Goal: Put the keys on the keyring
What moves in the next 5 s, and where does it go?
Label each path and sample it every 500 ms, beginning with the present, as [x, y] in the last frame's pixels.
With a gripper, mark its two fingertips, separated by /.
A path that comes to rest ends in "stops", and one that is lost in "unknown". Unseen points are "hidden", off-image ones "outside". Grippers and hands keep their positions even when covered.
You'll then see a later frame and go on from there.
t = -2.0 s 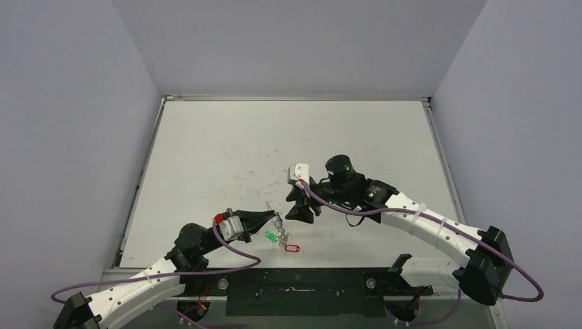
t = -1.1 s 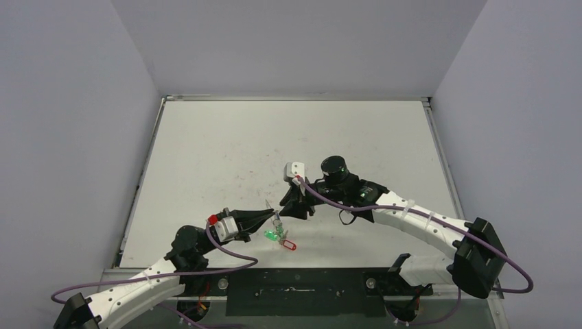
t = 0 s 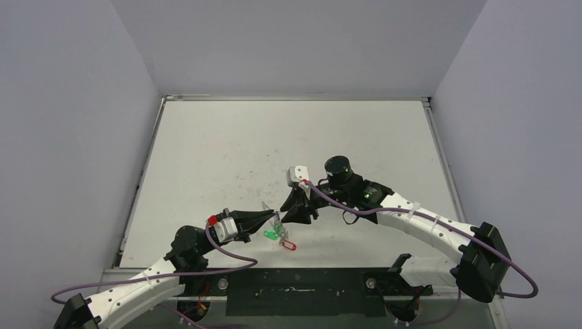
large flat metal keyring: [276, 222] [275, 222] [275, 224] [274, 225] [274, 228] [274, 229] [281, 219] [276, 200] [273, 187] [288, 195] [296, 206]
key with red tag: [287, 244] [288, 244] [289, 245] [284, 246] [279, 248] [277, 248] [279, 245] [272, 227] [262, 205] [260, 193] [266, 195]
key with green tag: [272, 235] [273, 235] [273, 234] [274, 236] [277, 236] [275, 237] [275, 234] [273, 217] [267, 196] [269, 183] [282, 183]
key with blue tag: [277, 217] [277, 218] [277, 220] [276, 221] [273, 221] [274, 222] [282, 209] [278, 187] [281, 183] [303, 217] [311, 229]
robot's left gripper: [274, 210]/[275, 212] [274, 211]/[274, 213] [274, 212]/[275, 214] [273, 211]/[274, 213] [273, 211]/[273, 213] [273, 211]/[273, 213] [267, 200]/[275, 217] [253, 193]/[273, 216] [234, 200]/[259, 205] [235, 215]/[260, 215] [240, 228]/[265, 224]
robot's right gripper: [281, 220]/[280, 210] [279, 213]/[279, 211] [278, 216]/[278, 214] [279, 215]/[279, 204] [277, 216]/[277, 203] [274, 216]/[274, 214] [281, 203]/[282, 201] [283, 191]/[284, 189] [279, 172]/[280, 170] [310, 212]/[312, 211] [310, 212]/[333, 197]

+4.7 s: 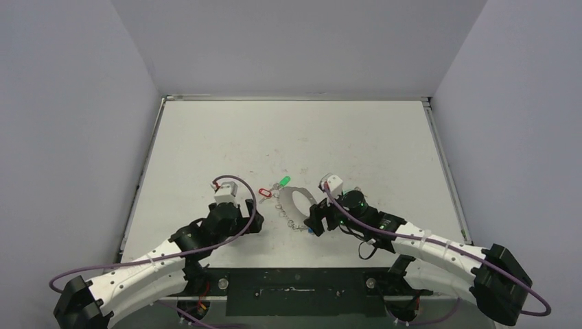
robot's left gripper: [236, 219]/[262, 218] [248, 224]/[271, 217] [260, 224]/[277, 217] [265, 225]/[278, 220] [261, 225]/[274, 222] [250, 221]/[263, 220] [243, 227]/[257, 224] stops
robot's right gripper: [305, 221]/[321, 206] [313, 199]/[338, 189] [309, 209]/[325, 205] [304, 214]/[317, 210] [300, 218]/[315, 206] [296, 224]/[305, 201] [289, 228]/[303, 209] [292, 231]/[302, 222] [295, 234]/[302, 228] [296, 237]/[302, 232] [301, 233]/[303, 231]

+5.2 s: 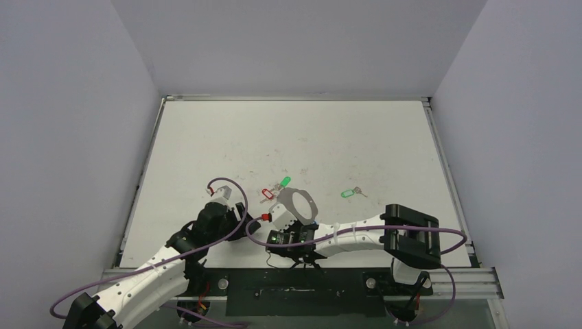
large flat metal keyring: [296, 207] [296, 208] [294, 215] [296, 224] [295, 222] [293, 222] [291, 224] stops
key with red tag: [267, 195] [267, 195] [275, 213] [283, 233] [283, 240] [283, 246] [283, 248] [283, 250] [284, 253] [283, 251] [277, 247]
key with green tag: [283, 184] [283, 184] [286, 211] [291, 229] [291, 234] [291, 237] [292, 237] [292, 238] [291, 238] [284, 240] [273, 243]
robot's left gripper: [244, 228]/[258, 224] [244, 223]/[259, 221] [252, 208]/[265, 211] [265, 199]/[274, 209] [283, 207]/[287, 219] [285, 208]/[288, 218] [290, 216]/[291, 221] [287, 217]/[288, 219] [284, 214]/[286, 222] [281, 211]/[284, 221] [275, 207]/[279, 216]
robot's right gripper: [301, 232]/[302, 231] [294, 229]/[295, 228] [298, 218]/[299, 216] [298, 219]/[299, 216] [295, 216]/[295, 214] [292, 219]/[292, 216] [292, 219]/[292, 217] [291, 220]/[291, 217] [293, 221]/[293, 219] [299, 218]/[299, 215] [317, 200]/[318, 198]

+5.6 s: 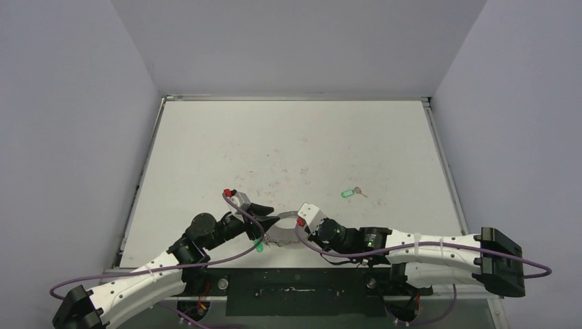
large flat metal keyring: [287, 227] [287, 227] [287, 227] [290, 227] [290, 226] [296, 223] [300, 222] stops
key with red tag: [270, 242] [268, 242] [267, 242] [266, 240] [268, 234] [271, 220] [275, 214] hidden hidden hidden hidden
key with green tag: [260, 245] [260, 245] [260, 245] [258, 243] hidden hidden hidden [286, 193] stops
key with blue tag: hidden hidden [314, 238] [316, 239] [309, 245] [300, 250] [298, 249] [298, 250] [298, 250] [297, 249] [294, 248]
robot's left gripper: [274, 209]/[279, 216] [270, 215]/[276, 219] [262, 231]/[269, 231] [265, 233]/[269, 232] [263, 217]/[265, 217] [286, 200]/[288, 200] [288, 190]/[292, 191] [291, 226]/[298, 230] [289, 241]/[296, 244] [292, 242]/[294, 243] [289, 239]/[290, 240]
robot's right gripper: [313, 232]/[314, 230] [300, 241]/[311, 229] [308, 217]/[331, 208] [308, 228]/[314, 226] [308, 235]/[312, 234] [302, 245]/[307, 245] [309, 229]/[317, 224] [314, 230]/[324, 224] stops

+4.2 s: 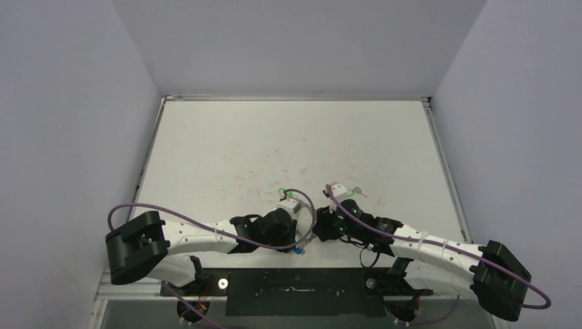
large flat metal keyring: [302, 224] [302, 224] [299, 223] [290, 223] [291, 236] [293, 241] [292, 241] [292, 235] [302, 209] [319, 183] [333, 165]
key with red tag: hidden hidden hidden hidden [286, 242] [285, 242] [285, 244] [284, 237] [294, 209] [322, 187] [344, 176]
key with green tag: [285, 193] [285, 193] [286, 194] [291, 199] [291, 220] [292, 233] [292, 233] [291, 229] [296, 215] [315, 197] [332, 183]
key with blue tag: [298, 250] [295, 249] [292, 246] [289, 242] hidden hidden hidden hidden hidden hidden [327, 159]
robot's left gripper: [290, 242]/[294, 244] [290, 242]/[292, 243] [288, 234]/[290, 235] [284, 228]/[285, 230] [289, 228]/[289, 230] [291, 228]/[291, 230] [290, 226]/[292, 231] [277, 209]/[286, 228] [270, 211]/[281, 227] [285, 220]/[298, 235] [317, 204]/[331, 217]
robot's right gripper: [314, 229]/[325, 224] [314, 230]/[325, 224] [305, 228]/[316, 217] [299, 232]/[303, 214] [291, 232]/[291, 220] [291, 231]/[291, 225] [291, 230]/[291, 228] [293, 223]/[293, 220] [304, 194]/[305, 192] [332, 162]/[333, 161] [340, 149]/[341, 149]

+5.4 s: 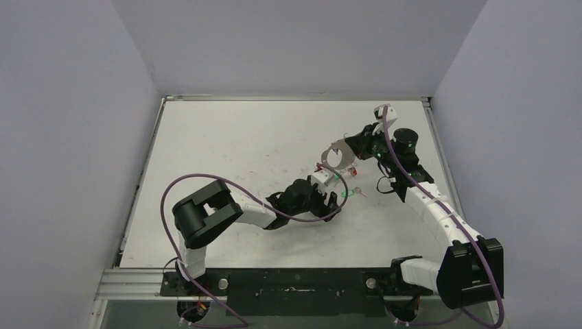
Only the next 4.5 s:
large flat metal keyring: [338, 154] [345, 144] [348, 144] [350, 144] [345, 148] [343, 151] [331, 175] [311, 201] [309, 208] [307, 210]
key with red tag: [351, 172] [339, 155] [345, 155] [351, 155] [352, 159] [355, 166] [341, 173] [316, 193] [311, 195] hidden
key with green tag: [337, 177] hidden hidden hidden hidden [344, 168] [330, 174] [310, 188] [306, 189] [306, 191]
key with blue tag: [334, 147] [337, 141] [341, 143] [345, 146] [340, 143] [338, 145] [326, 171] [308, 203] [304, 217] [302, 218]
key with green tag: [353, 193] [353, 193] [353, 193] [353, 193] [350, 194] [322, 200] [287, 198] [271, 217] [278, 231] [280, 228]
robot's left gripper: [326, 196]/[340, 208] [342, 180]/[356, 194] [346, 182]/[357, 192] [349, 185]/[356, 191] [350, 187]/[351, 188] [322, 195]/[323, 196] [285, 194]/[286, 195] [269, 217]/[270, 218] [278, 230]/[278, 232] [279, 226]/[279, 228]
robot's right gripper: [347, 139]/[348, 138] [351, 129]/[353, 128] [354, 130]/[356, 130] [354, 132]/[356, 131] [354, 133]/[356, 132] [351, 136]/[353, 135] [333, 157]/[335, 156] [315, 193]/[315, 191] [306, 205]/[307, 203] [305, 207]/[306, 205]

